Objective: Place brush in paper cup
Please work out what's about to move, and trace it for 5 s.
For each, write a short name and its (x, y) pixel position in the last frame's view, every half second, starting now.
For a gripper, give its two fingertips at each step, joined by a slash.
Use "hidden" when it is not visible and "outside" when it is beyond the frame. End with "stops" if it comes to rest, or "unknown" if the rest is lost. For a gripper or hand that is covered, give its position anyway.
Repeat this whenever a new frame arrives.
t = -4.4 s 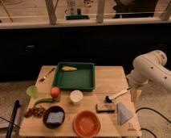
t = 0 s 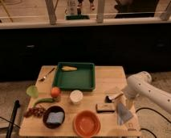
white dish brush: (118, 95) (118, 95) (118, 95) (118, 95) (120, 97) (119, 92) (118, 90) (115, 90) (112, 90) (109, 90) (106, 90)
robot's right gripper: (128, 109)/(122, 92) (127, 108)/(120, 91) (125, 105)/(117, 90) (124, 101)/(118, 92) (122, 97)/(121, 95) (120, 93)/(119, 92) (119, 88)/(118, 87) (118, 88)/(117, 87) (117, 87)/(116, 86) (114, 88)/(113, 87) (110, 88)/(109, 87)

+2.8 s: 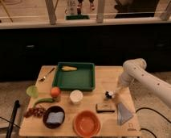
white dish brush: (119, 90) (116, 90) (113, 90) (110, 90) (107, 90) (104, 89) (101, 89) (97, 90) (94, 90) (90, 90) (86, 90)
robot's right gripper: (119, 89)/(118, 89) (120, 88)/(119, 87) (118, 87)/(117, 86) (115, 87)/(114, 87) (112, 88)/(111, 87) (108, 88)/(107, 87) (104, 88)/(103, 87) (100, 88)/(99, 88) (95, 88)/(94, 88) (91, 88)/(90, 87) (88, 88)/(87, 87)

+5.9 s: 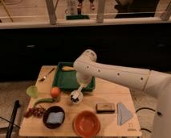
white dish brush: (80, 90) (80, 89) (77, 93) (76, 94) (75, 96) (74, 96) (74, 97) (72, 98) (69, 99) (65, 99) (64, 97)
white paper cup: (76, 97) (76, 97) (76, 97) (76, 97) (76, 97) (76, 97) (76, 97) (76, 97) (76, 97) (73, 96) (72, 98)
robot's right gripper: (83, 87)/(82, 86) (82, 86)/(81, 86) (80, 89)/(79, 89) (78, 92)/(77, 91) (77, 93)/(75, 92) (76, 93)/(75, 93) (79, 95)/(72, 93) (84, 97)/(67, 92) stops

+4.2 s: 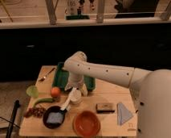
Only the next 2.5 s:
white dish brush: (68, 100) (64, 98) stops
white paper cup: (76, 97) (72, 97) stops

